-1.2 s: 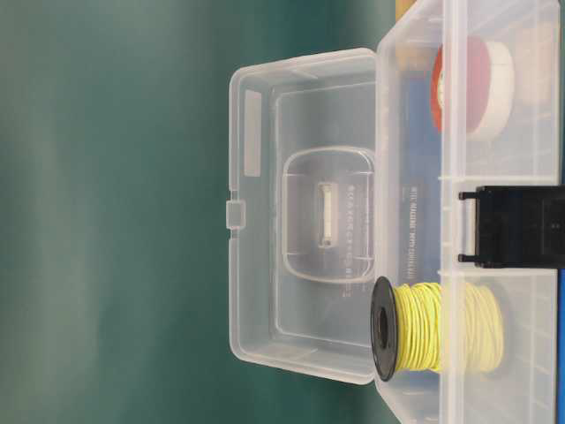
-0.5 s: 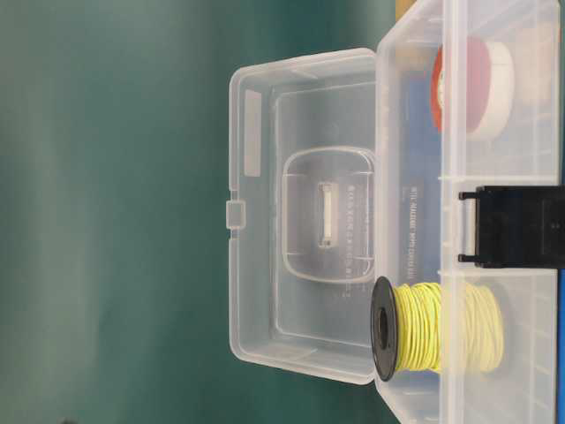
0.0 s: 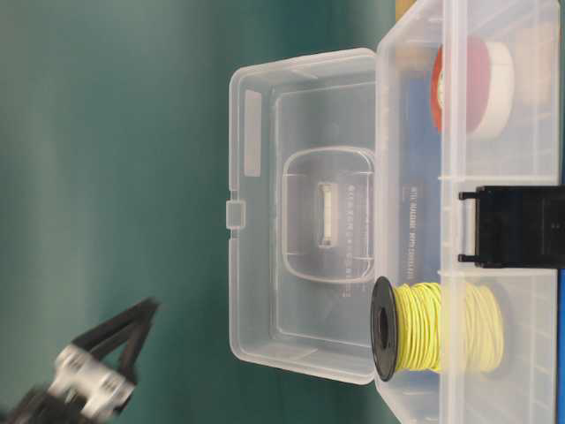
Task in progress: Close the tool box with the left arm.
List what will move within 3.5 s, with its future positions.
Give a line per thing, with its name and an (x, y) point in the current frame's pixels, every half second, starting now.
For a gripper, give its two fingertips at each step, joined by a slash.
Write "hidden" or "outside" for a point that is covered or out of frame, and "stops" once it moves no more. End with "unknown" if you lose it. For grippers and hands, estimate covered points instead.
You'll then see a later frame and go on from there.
translucent plastic toolbox lid: (304, 216) (304, 216) (294, 217) (282, 217) (300, 216) (341, 215) (375, 214) (375, 214)
black robot gripper: (151, 299)/(158, 305) (239, 271)/(245, 277) (233, 273)/(239, 280) (201, 283)/(208, 291) outside outside outside outside

